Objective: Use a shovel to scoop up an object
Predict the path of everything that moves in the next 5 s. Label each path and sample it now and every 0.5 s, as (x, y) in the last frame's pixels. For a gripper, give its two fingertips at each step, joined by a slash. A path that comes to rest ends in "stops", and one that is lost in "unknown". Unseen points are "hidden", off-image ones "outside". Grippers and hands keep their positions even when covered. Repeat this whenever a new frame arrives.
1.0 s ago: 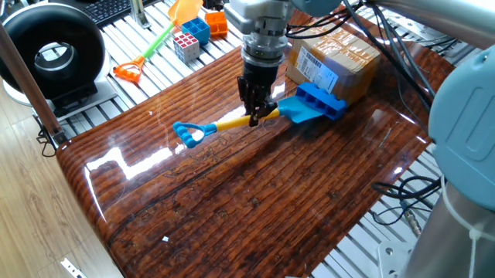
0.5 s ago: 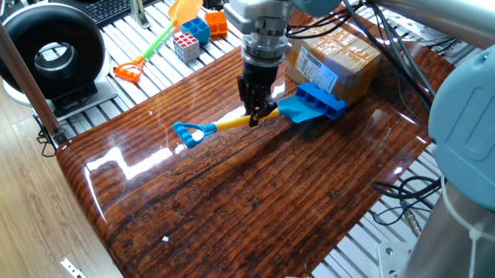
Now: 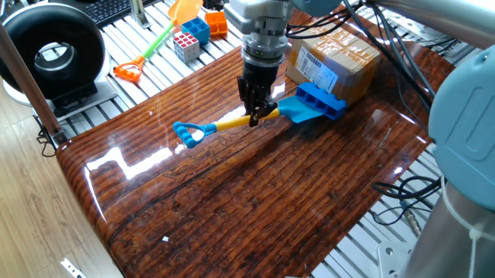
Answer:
blue and yellow toy shovel: (258, 117) (256, 110) (255, 110) (256, 109) (260, 107) (265, 107) (266, 107) (272, 108) (272, 108) (275, 109) (289, 115)
long blue building block: (321, 101) (326, 104) (326, 116) (322, 127) (319, 134) (318, 137) (319, 137) (325, 140) (325, 140) (326, 141) (329, 145)
gripper: (250, 118)/(250, 118) (244, 117)/(244, 116) (242, 113)/(242, 113) (240, 111)/(240, 111) (246, 107)/(246, 107) (250, 105)/(251, 105) (260, 105)/(260, 105) (264, 108)/(264, 108) (265, 112)/(265, 112) (266, 114)/(266, 114) (267, 116)/(273, 112)

